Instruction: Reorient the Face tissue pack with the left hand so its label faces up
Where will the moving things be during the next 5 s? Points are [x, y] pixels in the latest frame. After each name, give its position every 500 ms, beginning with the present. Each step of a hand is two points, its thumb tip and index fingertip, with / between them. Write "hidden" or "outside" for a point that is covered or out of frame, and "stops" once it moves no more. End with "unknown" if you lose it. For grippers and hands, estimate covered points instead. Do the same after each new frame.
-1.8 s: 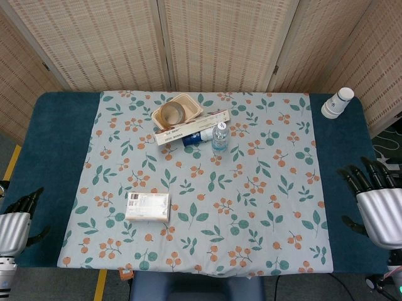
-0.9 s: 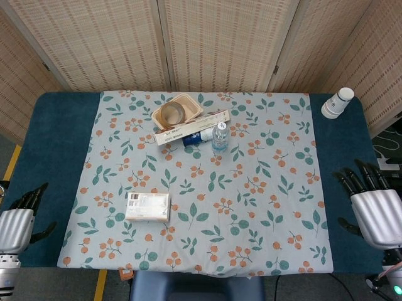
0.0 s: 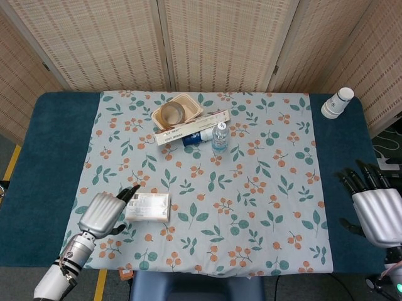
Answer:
peach and white Face tissue pack: [148, 208] [148, 208] [148, 208] [148, 208] [148, 208] [148, 206] [162, 193] [163, 180] [156, 185] [160, 189] [167, 194]
left robot hand: [124, 226]/[140, 186] [158, 238]/[175, 199] [165, 231]/[174, 192] [165, 227]/[173, 190] [160, 223]/[168, 188] [160, 221]/[167, 189] [170, 207]/[171, 175] [166, 195]/[156, 166] [158, 198]/[143, 173] [161, 201]/[146, 177] [167, 206]/[154, 180]
right robot hand: [340, 219]/[335, 173] [343, 218]/[339, 171] [345, 217]/[341, 170] [345, 215]/[342, 168] [346, 215]/[342, 168] [347, 214]/[343, 167] [346, 214]/[342, 167] [344, 214]/[339, 168] [341, 215]/[337, 169] stops

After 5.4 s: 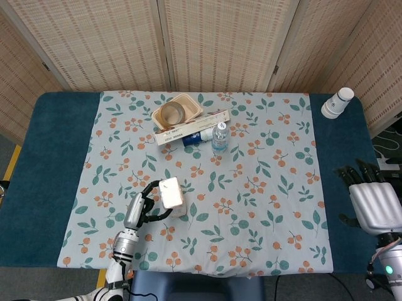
left robot hand: [171, 209]/[161, 182] [170, 211]/[160, 182] [170, 216]/[161, 182] [165, 219]/[157, 183] [143, 212]/[136, 179] [125, 201]/[121, 169] [136, 204]/[144, 163] [152, 213]/[166, 167] [163, 220]/[171, 172] [161, 214]/[170, 166] [161, 215]/[169, 167]
right robot hand: [339, 215]/[334, 170] [336, 215]/[332, 170] [336, 214]/[332, 170] [336, 214]/[332, 170] [333, 214]/[327, 170] [332, 213]/[324, 169] [333, 213]/[325, 170] [334, 213]/[327, 169] [335, 212]/[328, 168] stops

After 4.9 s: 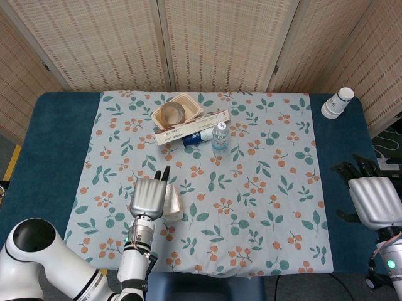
peach and white Face tissue pack: [170, 203] [170, 203] [170, 203] [170, 203] [170, 203] [170, 203] [169, 204] [176, 193] [190, 177] [180, 166] [173, 177]
left robot hand: [161, 214]/[169, 166] [163, 216]/[170, 169] [164, 216]/[172, 169] [169, 217]/[176, 170] [173, 218]/[181, 172] [169, 219]/[176, 174] [167, 217]/[173, 181] [171, 205]/[175, 171] [181, 192]/[179, 159] [166, 185]/[159, 153] [157, 196]/[150, 165]

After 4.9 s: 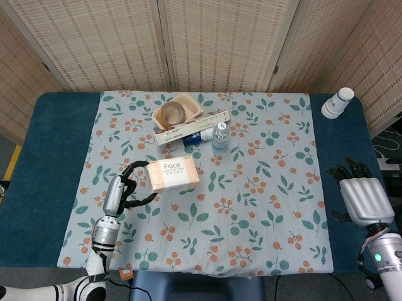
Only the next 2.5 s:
peach and white Face tissue pack: [172, 175] [175, 185] [172, 190] [171, 194] [170, 196] [166, 198]
left robot hand: [156, 194]/[149, 163] [160, 203]/[154, 174] [158, 206]/[153, 179] [158, 210]/[152, 183] [156, 213]/[148, 186] [150, 209]/[143, 178]
right robot hand: [331, 213]/[325, 171] [329, 214]/[322, 173] [327, 216]/[319, 174] stops

